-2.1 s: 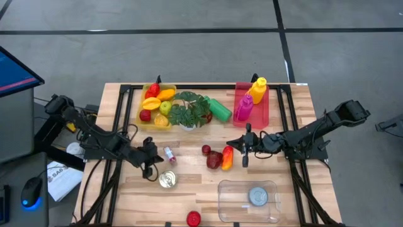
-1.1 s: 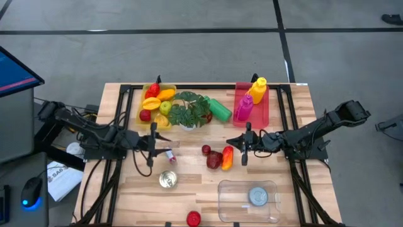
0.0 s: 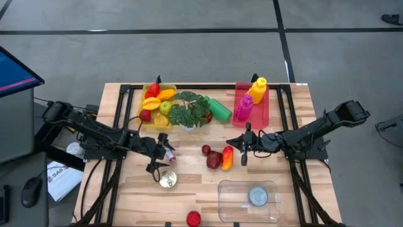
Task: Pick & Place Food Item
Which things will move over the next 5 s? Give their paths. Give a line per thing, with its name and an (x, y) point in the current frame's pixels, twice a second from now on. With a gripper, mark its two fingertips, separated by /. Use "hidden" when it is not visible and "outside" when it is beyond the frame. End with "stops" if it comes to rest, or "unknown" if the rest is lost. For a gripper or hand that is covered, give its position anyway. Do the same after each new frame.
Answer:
small tin can with red and white label: (169, 154) (169, 154) (171, 155) (174, 157) (178, 159) (180, 160) (180, 160) (180, 160) (182, 159) (184, 158) (179, 143)
robot's left gripper: (175, 151)/(169, 165) (172, 150)/(167, 163) (172, 150)/(167, 163) (172, 149)/(170, 157) (176, 153)/(173, 160) (178, 154)/(175, 164) (184, 157)/(180, 168) (184, 158)/(181, 167) (184, 160)/(183, 165) (189, 158)/(188, 162) (186, 142)/(185, 147)

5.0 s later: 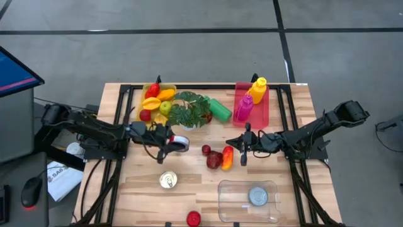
small tin can with red and white label: (179, 143) (181, 140) (183, 137) (185, 139) (186, 140) (188, 142) (190, 143) (190, 140) stops
robot's left gripper: (186, 142)/(185, 147) (188, 138)/(188, 141) (188, 135)/(189, 138) (189, 136)/(189, 138) (192, 138)/(192, 140) (195, 143)/(195, 145) (196, 142)/(196, 145) (196, 136)/(196, 139) stops
robot's right gripper: (226, 142)/(226, 142) (226, 141)/(226, 141) (225, 141)/(225, 141) (225, 140)/(225, 140) (225, 140)/(225, 140) (226, 145)/(226, 145) (226, 148)/(226, 148) (226, 146)/(226, 144) (224, 145)/(225, 137) (206, 150)/(208, 142) (196, 146)/(198, 140)

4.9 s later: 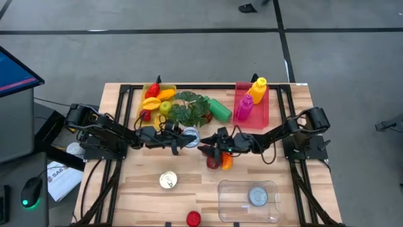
small tin can with red and white label: (190, 137) (190, 138) (190, 139) (190, 139) (193, 141) (201, 147) (211, 157) (222, 174) (233, 190) (236, 198) (235, 201)
robot's left gripper: (196, 135)/(196, 138) (196, 135)/(196, 138) (196, 136)/(196, 139) (196, 137)/(196, 140) (195, 132)/(194, 140) (186, 124)/(185, 136) stops
robot's right gripper: (198, 147)/(200, 141) (192, 149)/(194, 142) (192, 147)/(193, 142) (192, 146)/(193, 142) (193, 147)/(193, 143) (198, 152)/(199, 147) (221, 161)/(222, 156) (238, 183)/(239, 178) (249, 197)/(251, 192) (241, 206)/(243, 202) (242, 214)/(243, 210)

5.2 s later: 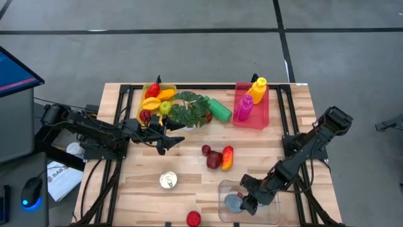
robot's left gripper: (186, 126)/(185, 138) (186, 127)/(186, 138) (186, 127)/(186, 138) (186, 127)/(186, 138) (186, 127)/(186, 138) (186, 127)/(186, 138) (186, 127)/(186, 138) (186, 127)/(186, 138) (186, 134)/(185, 147) (186, 137)/(187, 150) (192, 140)/(194, 153)
robot's right gripper: (241, 209)/(243, 204) (238, 207)/(241, 203) (239, 211)/(242, 207) (242, 213)/(247, 207) (242, 212)/(244, 206) (237, 192)/(236, 187) (230, 176)/(229, 171) (230, 172)/(228, 167) (233, 163)/(232, 159) (236, 157)/(236, 157) (240, 155)/(240, 155)

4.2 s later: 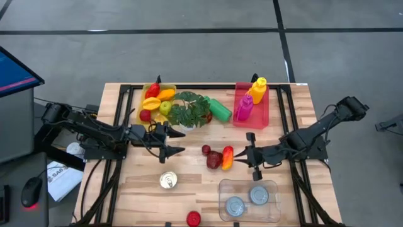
small dark red plum: (206, 149) (206, 149) (206, 149) (206, 149) (206, 149) (206, 149) (206, 149) (205, 148) (199, 143) (185, 129) (171, 119)
robot's left gripper: (186, 136)/(185, 148) (188, 139)/(190, 151) (195, 141)/(196, 154) (203, 143)/(204, 156) (206, 142)/(206, 155) (207, 144)/(207, 157) (207, 146)/(208, 155) (207, 146)/(207, 155) (201, 141)/(201, 150) (186, 125)/(189, 134) (165, 112)/(172, 119)

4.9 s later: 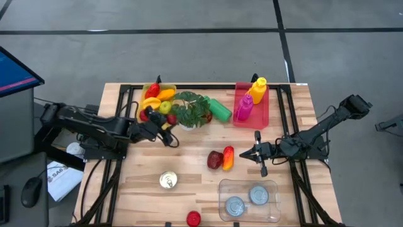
small dark red plum: (171, 119) hidden hidden hidden hidden hidden (152, 122) stops
robot's left gripper: (171, 115)/(176, 123) (151, 110)/(159, 115) (150, 112)/(158, 116) (151, 112)/(160, 117) (152, 110)/(161, 114) (164, 118)/(167, 123) (174, 138)/(175, 142) (188, 149)/(188, 153) (195, 153)/(195, 158) (205, 156)/(205, 161) (208, 151)/(209, 156)

